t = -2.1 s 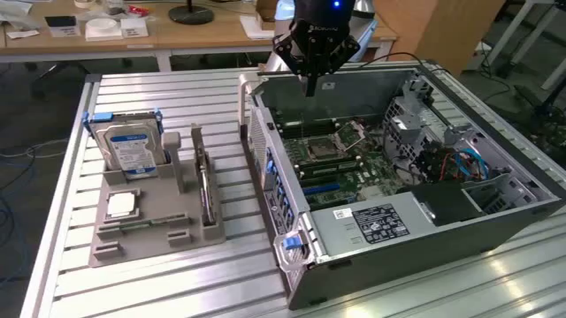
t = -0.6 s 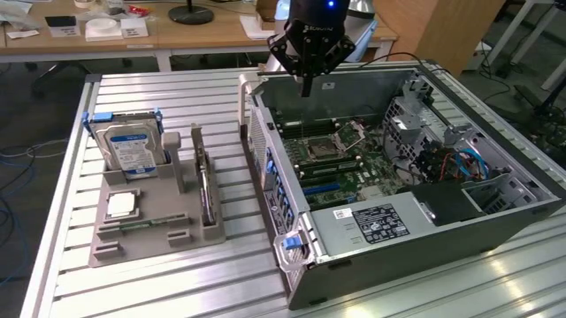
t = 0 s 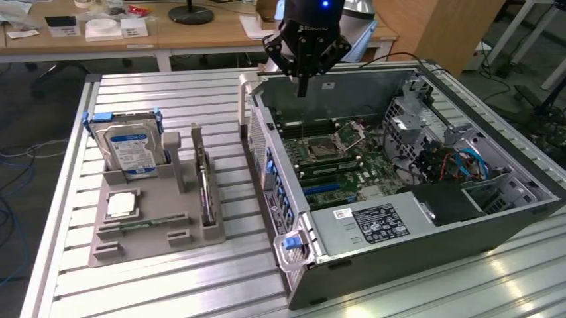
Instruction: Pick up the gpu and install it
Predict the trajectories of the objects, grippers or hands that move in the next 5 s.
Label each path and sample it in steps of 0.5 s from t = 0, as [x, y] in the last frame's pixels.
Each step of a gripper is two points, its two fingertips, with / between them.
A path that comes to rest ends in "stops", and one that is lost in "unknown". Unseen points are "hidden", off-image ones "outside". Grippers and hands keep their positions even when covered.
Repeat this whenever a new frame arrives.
gripper: [299, 94]/[299, 94] [295, 94]/[295, 94] [291, 95]/[291, 95] [288, 95]/[287, 95] [284, 95]/[284, 95] [281, 95]/[281, 95] [278, 96]/[278, 96] [275, 96]/[275, 96] [273, 96]/[272, 96] [270, 96]/[270, 96] [268, 97]/[267, 97]

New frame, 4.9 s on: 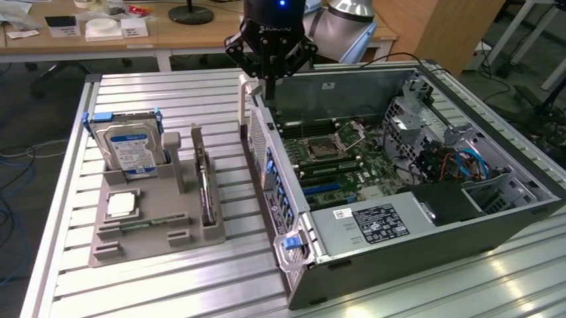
gripper: [268, 97]/[268, 97] [266, 97]/[265, 97] [263, 97]/[263, 97] [261, 97]/[260, 97] [258, 97]/[257, 97] [255, 98]/[255, 98] [252, 98]/[252, 98] [248, 98]/[248, 98] [246, 98]/[246, 98] stops

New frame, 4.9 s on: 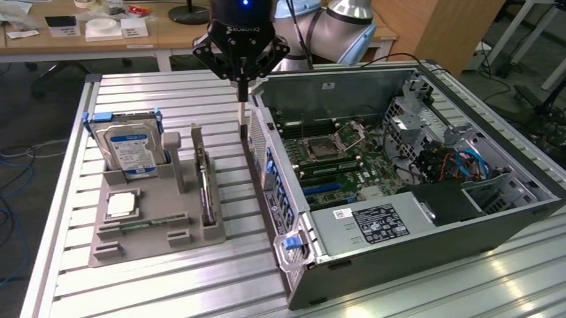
gripper: [242, 99]/[242, 99] [240, 99]/[240, 99] [238, 99]/[238, 99] [237, 99]/[236, 99] [235, 99]/[234, 99] [232, 100]/[232, 100] [230, 100]/[230, 100] [229, 100]/[228, 100] [227, 100]/[227, 100] stops

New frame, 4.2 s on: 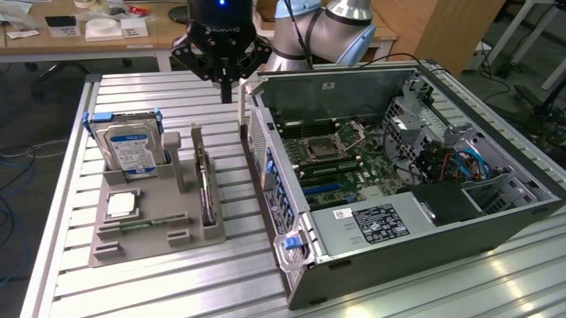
gripper: [226, 100]/[226, 100] [225, 100]/[224, 100] [223, 100]/[223, 100] [221, 101]/[221, 101] [220, 101]/[219, 101] [209, 102]/[209, 102] [207, 102]/[207, 102] [207, 102]/[207, 102] [207, 102]/[207, 102] [205, 102]/[204, 102] [200, 102]/[200, 102]

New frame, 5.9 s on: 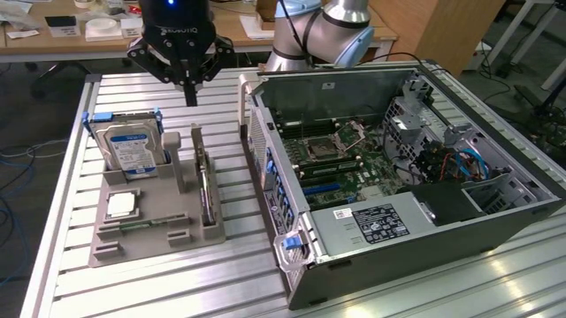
gripper: [193, 103]/[192, 103] [189, 103]/[188, 103] [189, 103]/[188, 103] [189, 103]/[188, 103] [191, 103]/[186, 104] [199, 103]/[178, 104] [205, 101]/[171, 103] [211, 100]/[164, 103] [211, 103]/[164, 107] [211, 108]/[165, 113] [212, 110]/[165, 115]

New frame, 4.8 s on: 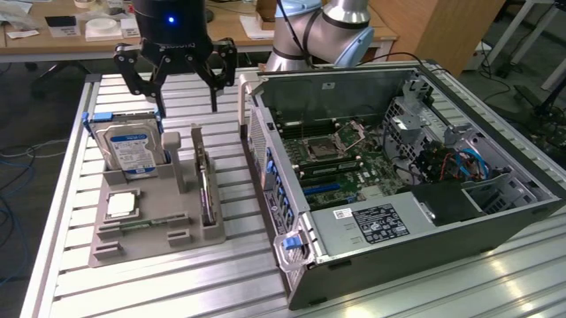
gripper: [212, 109]/[165, 114] [212, 111]/[166, 116] [212, 114]/[166, 119] [212, 117]/[167, 122] [213, 119]/[167, 124] [213, 121]/[167, 126] [213, 123]/[168, 128] [213, 124]/[168, 130] [213, 126]/[168, 132] stops

